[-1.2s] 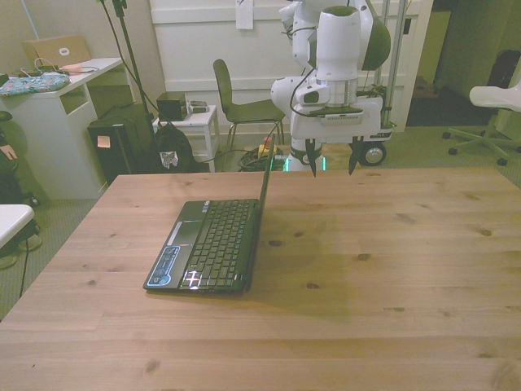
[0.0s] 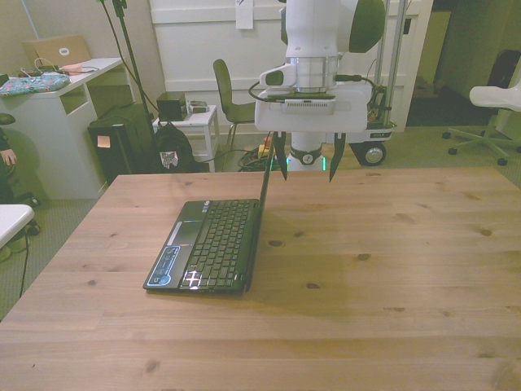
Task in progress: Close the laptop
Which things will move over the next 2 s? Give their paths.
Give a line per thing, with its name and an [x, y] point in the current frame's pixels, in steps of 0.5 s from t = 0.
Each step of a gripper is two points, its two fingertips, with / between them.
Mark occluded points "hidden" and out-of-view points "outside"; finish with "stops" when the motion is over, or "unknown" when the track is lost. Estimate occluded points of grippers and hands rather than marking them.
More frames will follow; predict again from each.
black laptop: [218, 233] [217, 233] [216, 233] [212, 229] [205, 237]
gripper: [288, 174]/[328, 176] [282, 172]/[316, 174] [271, 179]/[290, 181] [233, 175]/[234, 175] [208, 185]/[208, 185]

